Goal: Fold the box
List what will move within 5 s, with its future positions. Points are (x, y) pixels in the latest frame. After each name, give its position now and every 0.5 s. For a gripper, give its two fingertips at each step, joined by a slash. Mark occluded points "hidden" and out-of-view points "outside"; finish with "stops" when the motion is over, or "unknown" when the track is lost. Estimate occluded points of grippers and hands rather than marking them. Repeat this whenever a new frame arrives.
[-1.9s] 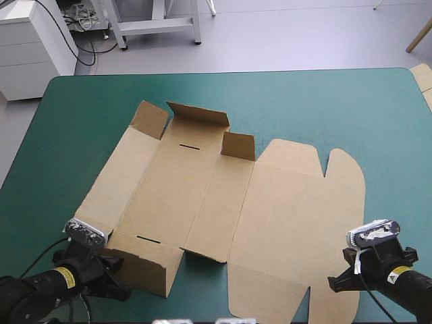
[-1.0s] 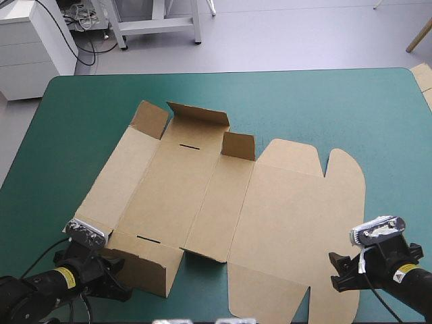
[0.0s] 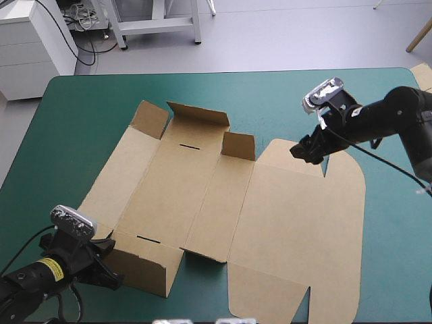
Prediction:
right gripper: (291, 150)/(297, 157) (260, 146)/(264, 153) (238, 141)/(241, 149) (233, 139)/(237, 148) (235, 144)/(236, 154) (239, 149)/(240, 160) (239, 150)/(242, 164) (232, 151)/(235, 166) (233, 151)/(236, 166) (232, 152)/(235, 167) (219, 148)/(231, 161)

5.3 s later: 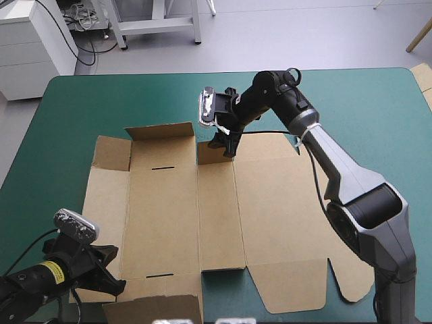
left gripper: (117, 248)/(126, 282) (117, 248)/(126, 282) (117, 247)/(125, 282) (115, 237)/(122, 274) (125, 217)/(133, 249) (140, 194)/(152, 213) (115, 190)/(122, 194) (41, 170)/(45, 179) (26, 177)/(22, 192) (48, 201)/(33, 221) (70, 225)/(44, 251)
right gripper: (210, 145)/(229, 157) (235, 131)/(239, 136) (262, 101)/(265, 107) (303, 131)/(306, 138) (324, 178)/(327, 186) (333, 233)/(336, 243) (336, 243)/(340, 253) stops

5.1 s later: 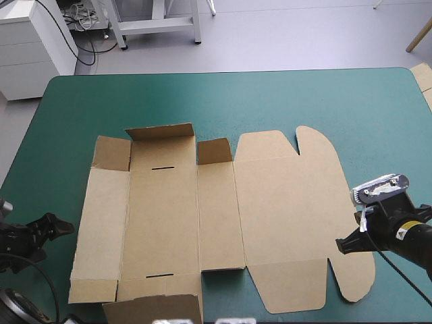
brown cardboard box: (222, 215) (222, 215) (222, 215) (223, 215) (224, 215) (224, 215) (225, 215) (230, 216) (239, 218) (242, 217) (244, 216)
left gripper: (74, 229)/(46, 256) (97, 237)/(76, 253) (111, 242)/(95, 250) (116, 242)/(99, 250) (114, 242)/(101, 249) (112, 242)/(103, 247) (111, 241)/(105, 245) (113, 236)/(109, 240) (130, 216)/(127, 220) (160, 184)/(158, 188) (189, 152)/(189, 156)
right gripper: (336, 240)/(340, 250) (336, 240)/(340, 250) (336, 240)/(340, 250) (336, 240)/(340, 250) (336, 240)/(340, 250) (336, 240)/(340, 250) (336, 240)/(340, 250) (336, 240)/(340, 250) (338, 237)/(341, 247) (344, 225)/(347, 236) (349, 214)/(353, 224)

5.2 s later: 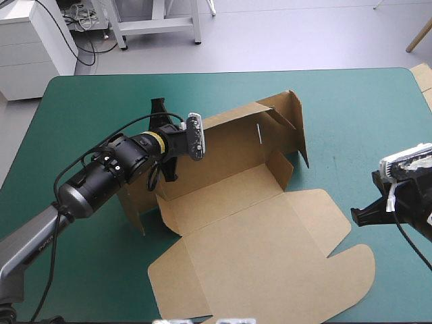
brown cardboard box: (244, 216) (240, 220) (236, 225) (234, 227) (228, 226) (228, 225) (227, 225) (227, 225) (226, 226) (215, 228) (211, 229)
left gripper: (200, 140)/(200, 144) (199, 146)/(198, 151) (198, 152)/(196, 158) (198, 156)/(195, 162) (192, 151)/(190, 157) (194, 147)/(192, 153) stops
right gripper: (352, 209)/(355, 220) (351, 208)/(355, 220) (351, 208)/(355, 219) (351, 208)/(354, 219) (366, 174)/(359, 206) (354, 130)/(353, 154) (324, 99)/(318, 114) (305, 100)/(301, 113) (299, 125)/(300, 137) (306, 147)/(304, 157) (304, 168)/(305, 176)

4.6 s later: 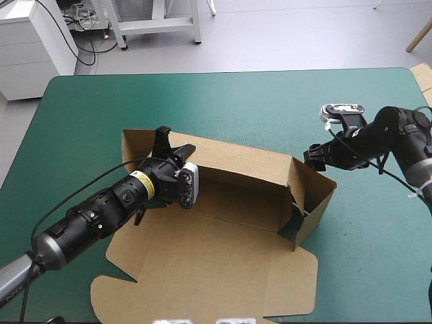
brown cardboard box: (213, 229) (211, 229) (209, 229) (208, 228) (209, 227) (209, 227) (209, 227) (208, 227) (218, 226) (237, 224) (245, 222)
left gripper: (195, 147)/(192, 154) (195, 147)/(192, 154) (195, 147)/(192, 154) (196, 147)/(193, 154) (198, 146)/(195, 153) (199, 145)/(196, 152) (199, 147)/(197, 154) (201, 148)/(198, 157) (213, 147)/(211, 167) (232, 147)/(234, 182) (228, 146)/(232, 194)
right gripper: (307, 151)/(304, 161) (303, 173)/(306, 180) (298, 194)/(301, 201) (293, 207)/(295, 213) (283, 210)/(286, 216) (270, 206)/(276, 218) (271, 198)/(275, 220) (277, 195)/(276, 220) (280, 188)/(277, 208) (284, 176)/(279, 188) (286, 171)/(279, 179)

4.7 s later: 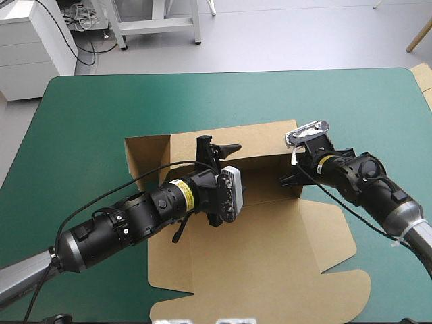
brown cardboard box: (246, 223) (245, 221) (244, 219) (244, 219) (247, 219) (255, 221) (252, 226) (251, 216) (249, 208) (245, 202) (243, 200)
left gripper: (241, 146)/(244, 189) (217, 146)/(224, 198) (186, 139)/(193, 190) (134, 127)/(138, 149) (103, 149)/(105, 154) (95, 167)/(96, 172) stops
right gripper: (286, 171)/(279, 180) (285, 171)/(279, 178) (284, 170)/(278, 178) (284, 170)/(278, 177) (288, 169)/(282, 176) (297, 168)/(291, 175) (291, 169)/(285, 176) (269, 142)/(263, 148) (266, 135)/(261, 142) (270, 105)/(267, 116) (263, 107)/(261, 116)

